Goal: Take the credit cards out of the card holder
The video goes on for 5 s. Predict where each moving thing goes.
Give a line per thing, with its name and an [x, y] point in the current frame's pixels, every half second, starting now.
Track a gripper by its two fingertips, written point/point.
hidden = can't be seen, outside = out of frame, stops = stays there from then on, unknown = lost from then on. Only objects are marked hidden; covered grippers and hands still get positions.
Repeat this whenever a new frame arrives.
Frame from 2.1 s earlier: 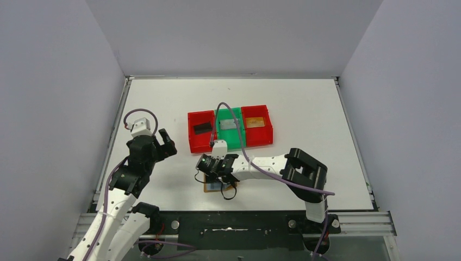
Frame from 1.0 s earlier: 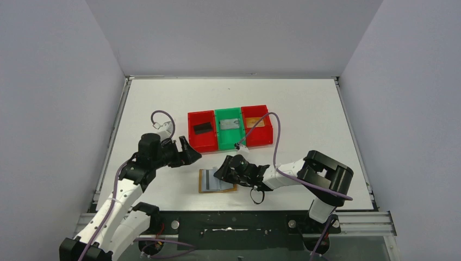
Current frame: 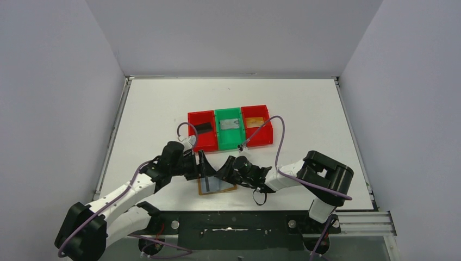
robot's left gripper: [208, 175]/[217, 173] [209, 180]/[217, 177] [211, 180]/[218, 178] [212, 181]/[219, 179] [220, 179]/[226, 178] [230, 182]/[237, 182] [220, 168]/[230, 169] [187, 165]/[203, 159] [183, 172]/[199, 164] [188, 173]/[202, 168] [201, 175]/[209, 173]
robot's right gripper: [214, 175]/[217, 176] [215, 175]/[218, 177] [216, 175]/[220, 177] [217, 173]/[220, 175] [229, 164]/[233, 166] [246, 162]/[250, 165] [243, 160]/[250, 165] [238, 151]/[253, 158] [214, 161]/[225, 163] [212, 174]/[219, 176] [218, 178]/[222, 179]

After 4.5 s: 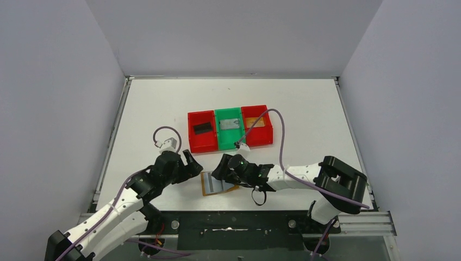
robot's left gripper: [188, 173]/[202, 168] [202, 176]/[210, 174] [207, 182]/[211, 181] [208, 183]/[210, 183] [209, 182]/[209, 182] [208, 182]/[208, 182] [205, 183]/[206, 183] [217, 175]/[220, 174] [212, 181]/[214, 181] stops
robot's right gripper: [212, 175]/[219, 177] [219, 178]/[222, 179] [219, 179]/[222, 180] [220, 180]/[221, 180] [222, 180]/[222, 180] stops

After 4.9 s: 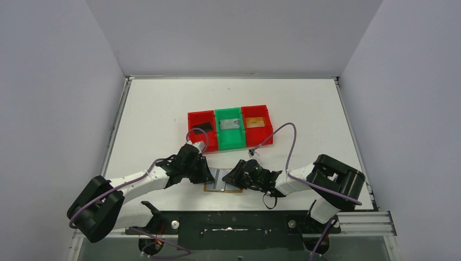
silver card with black stripe: [220, 180] [222, 178] [224, 177] [224, 177] [224, 177] [224, 177] [224, 177] [225, 177] [235, 166] [247, 152] [245, 140]
robot's left gripper: [213, 181]/[214, 181] [211, 182]/[212, 182] [212, 179]/[214, 179] [217, 171]/[220, 171] [217, 177]/[220, 177] [219, 177]/[220, 177] [219, 177]/[220, 176] [219, 176]/[220, 176] [217, 176]/[220, 175] [201, 160]/[215, 158] [160, 146]/[180, 140]
robot's right gripper: [223, 180]/[224, 181] [227, 178]/[227, 178] [229, 176]/[229, 177] [229, 176]/[229, 177] [228, 176]/[229, 177] [225, 174]/[227, 176] [228, 175]/[230, 177] [228, 177]/[229, 177] [238, 174]/[238, 174] [249, 152]/[249, 152] [247, 141]/[247, 141]

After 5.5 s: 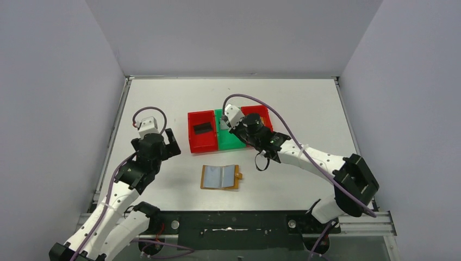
robot's right gripper: [235, 126]/[235, 126] [230, 123]/[230, 123] [229, 121]/[229, 121] [230, 120]/[230, 119] [233, 125]/[233, 122] [232, 121]/[234, 116] [234, 124]/[246, 124] [212, 165]/[224, 165] [207, 173]/[218, 172] [208, 175]/[216, 174] [211, 174]/[214, 174]

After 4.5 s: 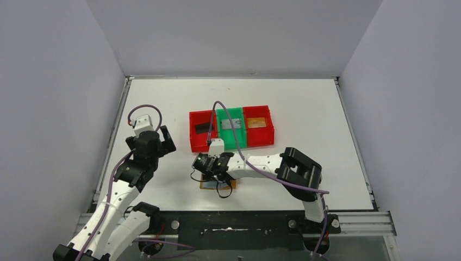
robot's left gripper: [148, 146]/[169, 139] [149, 146]/[169, 139] [177, 153]/[194, 149] [203, 165]/[213, 162] [209, 172]/[219, 169] [211, 173]/[221, 170] [215, 173]/[224, 170] [216, 174]/[224, 171] [221, 173]/[227, 171] [230, 179]/[236, 178] [227, 175]/[235, 174]
robot's right gripper: [208, 175]/[216, 174] [211, 174]/[214, 174] [215, 173]/[218, 174] [216, 173]/[219, 173] [217, 173]/[220, 174] [218, 173]/[220, 174] [220, 173]/[223, 175] [220, 171]/[223, 174] [223, 170]/[227, 173] [243, 170]/[247, 173] [248, 168]/[253, 172]

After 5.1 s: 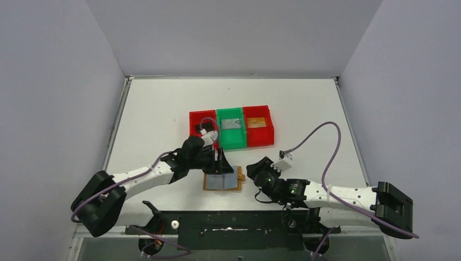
robot's left gripper: [225, 171]/[234, 171] [191, 158]/[205, 154] [190, 166]/[201, 162] [201, 170]/[210, 168] [206, 175]/[214, 173] [208, 181]/[213, 180] [209, 182]/[213, 181] [212, 171]/[216, 171] [214, 181]/[218, 180] stops
robot's right gripper: [247, 168]/[253, 171] [223, 163]/[231, 165] [215, 170]/[221, 172] [216, 175]/[221, 177] [219, 176]/[223, 177] [220, 175]/[224, 177] [222, 173]/[226, 175] [223, 175]/[227, 177] stops

